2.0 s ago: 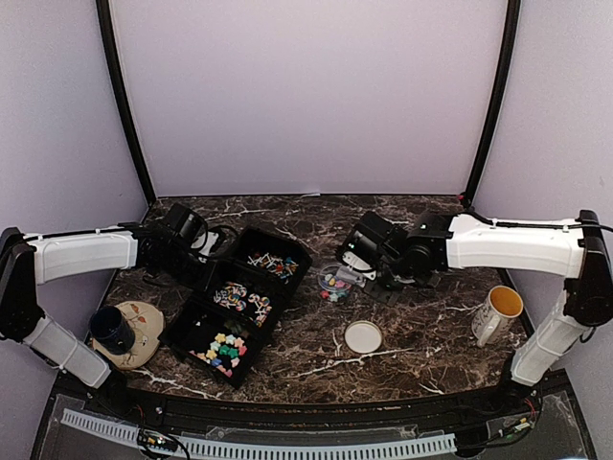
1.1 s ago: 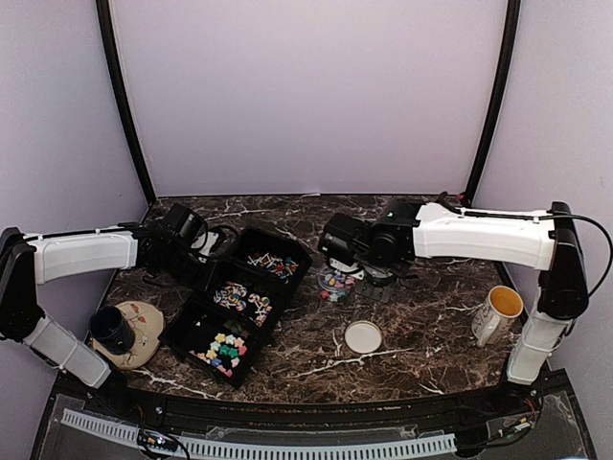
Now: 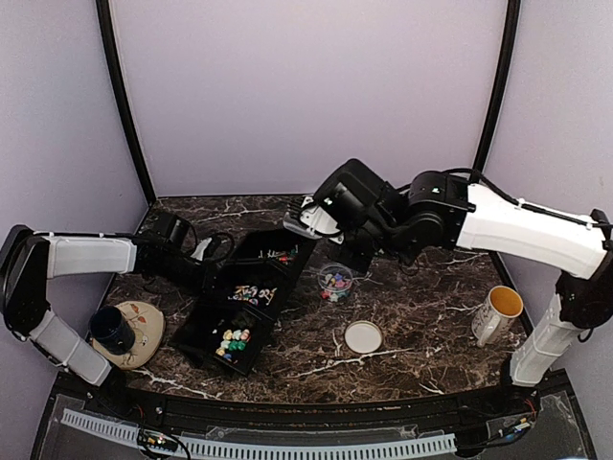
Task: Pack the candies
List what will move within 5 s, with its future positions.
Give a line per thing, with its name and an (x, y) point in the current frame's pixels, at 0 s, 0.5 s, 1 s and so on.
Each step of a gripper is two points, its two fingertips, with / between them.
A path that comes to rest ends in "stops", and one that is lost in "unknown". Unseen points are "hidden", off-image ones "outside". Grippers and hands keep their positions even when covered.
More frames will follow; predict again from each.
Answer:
black three-compartment candy bin: (245, 299) (245, 296) (238, 305) (235, 309) (234, 312) (232, 313) (231, 314) (230, 317) (232, 315) (234, 312) (235, 311)
metal scoop: (304, 226) (298, 216) (274, 283) (259, 304) (240, 315) (234, 319) (237, 315) (241, 317) (245, 310) (253, 308) (263, 300)
robot's left gripper: (229, 291)/(230, 291) (226, 290)/(228, 289) (216, 294)/(218, 294) (215, 295)/(217, 295) (214, 296)/(217, 296) (213, 298)/(215, 299) (210, 298)/(212, 298) (213, 302)/(215, 303) (214, 299)/(216, 300) stops
robot's right gripper: (339, 236)/(341, 231) (331, 228)/(333, 224) (305, 281)/(306, 276) (296, 305)/(296, 300) (279, 307)/(278, 303) (264, 314)/(263, 310) (256, 321)/(257, 317) (260, 326)/(260, 322) (261, 322)/(262, 319) (273, 320)/(274, 316) (283, 311)/(284, 307)

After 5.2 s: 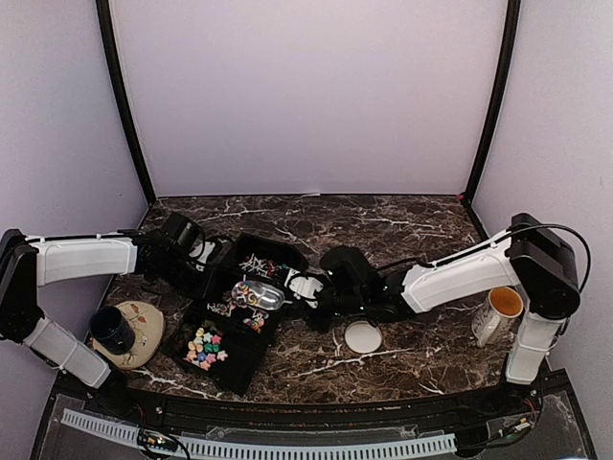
metal scoop: (266, 297) (287, 275) (315, 262) (343, 264) (352, 276) (351, 277) (348, 274) (344, 272) (340, 272) (333, 273) (329, 269)
robot's right gripper: (288, 309)/(289, 305) (308, 291)/(310, 287) (337, 275)/(339, 272) (368, 278)/(370, 275) (378, 287)/(380, 284) (378, 284)/(380, 281) (376, 285)/(378, 281) (377, 281)/(379, 277) (374, 281)/(375, 277) (366, 282)/(367, 278) (360, 277)/(361, 273)

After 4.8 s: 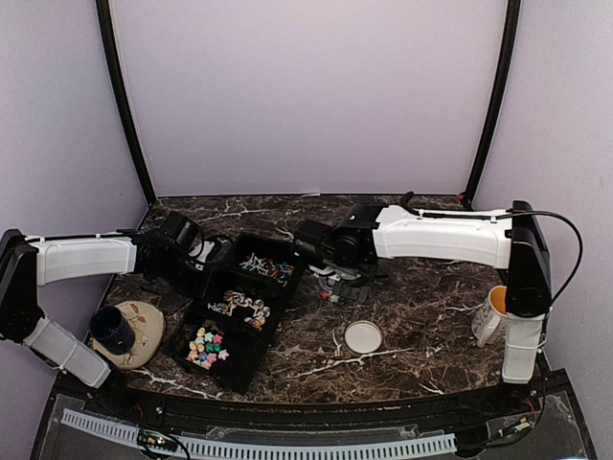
metal scoop: (327, 273) (333, 263) (339, 253) (341, 246) (340, 243) (339, 242) (340, 243) (327, 257) (326, 255) (327, 247) (323, 251)
robot's left gripper: (217, 295)/(219, 296) (218, 296)/(220, 296) (219, 300)/(221, 300) (220, 296)/(225, 296) (220, 280)/(233, 281) (227, 256)/(243, 257) (240, 259)/(249, 261) (243, 268)/(245, 269) (245, 270)/(247, 270) (256, 276)/(257, 275) (259, 279)/(260, 278)
robot's right gripper: (360, 281)/(361, 277) (368, 262)/(370, 258) (364, 259)/(367, 255) (370, 254)/(373, 251) (367, 252)/(370, 249) (366, 254)/(369, 250) (368, 252)/(370, 248) (353, 265)/(356, 261) stops

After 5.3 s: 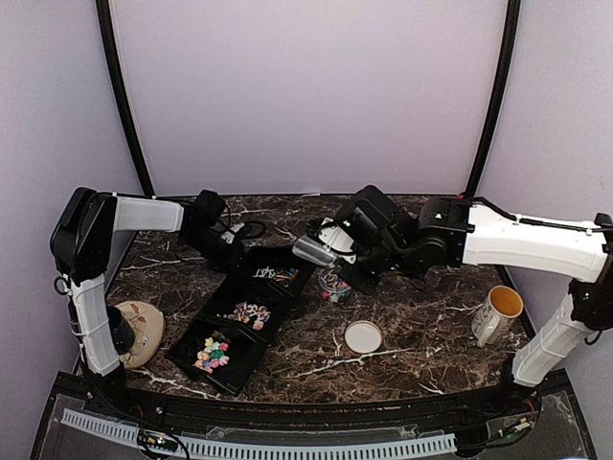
black three-compartment candy bin: (242, 315) (227, 318) (225, 319) (222, 319) (221, 326) (222, 331) stops
metal scoop: (319, 254) (301, 277) (273, 285) (255, 289) (255, 288) (260, 283) (270, 282) (278, 281) (281, 283) (281, 286) (286, 287)
robot's left gripper: (249, 275)/(251, 275) (236, 273)/(238, 273) (237, 271)/(239, 271) (233, 270)/(235, 270) (232, 276)/(234, 277) stops
robot's right gripper: (344, 266)/(347, 262) (332, 287)/(334, 283) (304, 294)/(305, 290) (289, 292)/(290, 288) (283, 295)/(285, 291) (285, 293)/(287, 290) (296, 293)/(298, 290) (305, 289)/(307, 286) (310, 288)/(311, 285) stops

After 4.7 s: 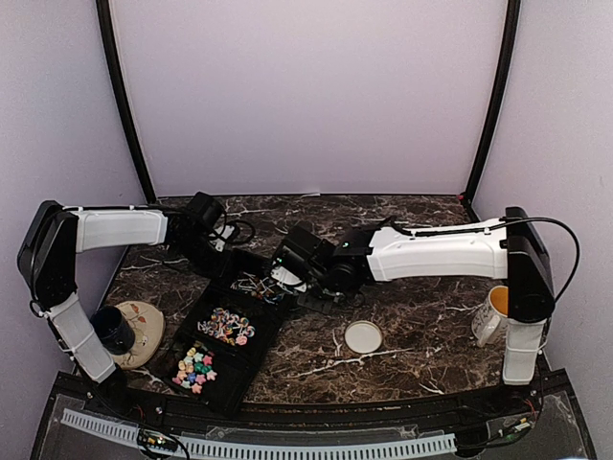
metal scoop: (281, 287) (289, 287) (298, 287) (307, 286) (327, 263) (340, 264) (352, 273) (359, 279) (357, 281) (355, 282) (352, 280)
robot's right gripper: (312, 289)/(314, 286) (311, 292)/(312, 289) (323, 299)/(325, 295) (329, 301)/(331, 297) (344, 276)/(347, 273) (374, 286)/(377, 283) (381, 287)/(384, 284) (382, 291)/(385, 288) (382, 291)/(384, 287) (381, 289)/(384, 285) (378, 285)/(380, 281)

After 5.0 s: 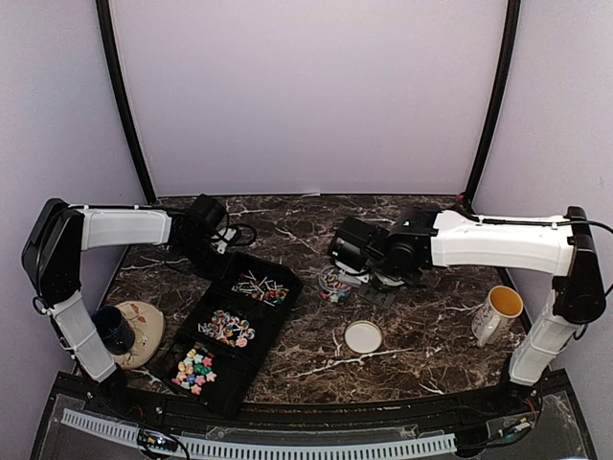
metal scoop: (351, 280) (331, 276) (298, 269) (271, 287) (251, 302) (262, 298) (275, 298) (285, 289) (309, 283) (342, 281) (359, 280)
robot's right gripper: (378, 285)/(380, 281) (373, 284)/(375, 280) (322, 275)/(324, 271) (300, 297)/(301, 293) (282, 305)/(282, 301) (286, 306)/(287, 302) (298, 309)/(300, 305) (305, 303)/(307, 299) (332, 279)/(335, 275) (375, 287)/(377, 284) (386, 288)/(388, 284)

